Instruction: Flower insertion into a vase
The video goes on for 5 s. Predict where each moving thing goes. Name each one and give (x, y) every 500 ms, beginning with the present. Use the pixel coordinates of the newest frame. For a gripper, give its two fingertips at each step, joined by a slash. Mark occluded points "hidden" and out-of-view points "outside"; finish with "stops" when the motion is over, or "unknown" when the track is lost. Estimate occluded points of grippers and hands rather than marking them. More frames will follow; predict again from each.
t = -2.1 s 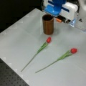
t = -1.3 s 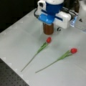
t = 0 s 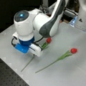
red tulip: (37, 53) (37, 53) (37, 53) (37, 53) (37, 53) (37, 53) (38, 51) (38, 47) (39, 42) (40, 36) (40, 30)
gripper: (25, 49)/(35, 55) (29, 52)/(37, 57) (32, 52)/(41, 57) (33, 52)/(41, 57) (33, 53)/(41, 57) (36, 55)/(38, 56) (37, 53)/(37, 54) (38, 49)/(38, 49) (38, 44)/(38, 44) (37, 40)/(38, 40) (40, 31)/(40, 31)

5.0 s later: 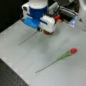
red tulip: (40, 30) (45, 16) (48, 8) (51, 2) (54, 0) hidden hidden hidden (55, 1) (55, 1) (55, 1)
gripper: (40, 31)/(40, 31) (44, 17)/(45, 17) (48, 9)/(48, 9) (49, 4)/(49, 4) (52, 0)/(52, 0) outside outside (58, 1)/(58, 1) outside outside outside

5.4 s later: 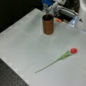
red tulip: (54, 2) (54, 4) (53, 6) (51, 9) (49, 10) (48, 13) (47, 16) (47, 19) hidden hidden (47, 20)
gripper: outside (54, 2)/(54, 3) (52, 8)/(52, 8) (50, 11)/(50, 11) (46, 10)/(52, 12) (41, 11)/(50, 16) (37, 17)/(46, 22) (38, 22)/(47, 27) (43, 29)/(52, 35) (47, 35)/(56, 42) (48, 41)/(58, 49)

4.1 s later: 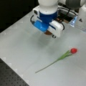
gripper: (44, 30)/(53, 37) (48, 36)/(57, 44) (48, 42)/(58, 50) (49, 45)/(58, 52) (49, 50)/(58, 57) (48, 54)/(57, 61) (48, 57)/(56, 64) (48, 58)/(57, 65) (48, 59)/(57, 66) (50, 61)/(56, 65) (53, 63)/(54, 64)

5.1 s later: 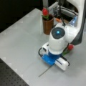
red tulip: (47, 20) (47, 20) (47, 20) (47, 20) (46, 16) (42, 18) (42, 18) (42, 17) stops
red tulip: (57, 60) (59, 55) (60, 50) (60, 38) (59, 26) (60, 14) (57, 10) (56, 4) (57, 2) (58, 1) (58, 1)
gripper: (53, 63)/(54, 64) (56, 59)/(57, 59) (57, 53)/(57, 53) (56, 42)/(57, 42) (55, 29)/(56, 29) (56, 18)/(57, 18) (54, 13)/(54, 13) (52, 6)/(52, 6) (54, 4)/(54, 4) (56, 4)/(56, 4) (55, 3)/(56, 3)

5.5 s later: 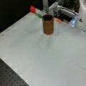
red tulip: (41, 17) (41, 17) (41, 17) (41, 17) (41, 17) (41, 17) (40, 17) (40, 17) stops
red tulip: (59, 0) (56, 1) (54, 2) (53, 4) (53, 5) (53, 7) (52, 10) (52, 11) stops
gripper: outside outside (52, 1)/(52, 1) outside/(53, 0) (52, 5)/(52, 5) (51, 10)/(51, 10) (50, 11)/(51, 12) (48, 12)/(52, 13) (45, 11)/(54, 14) stops

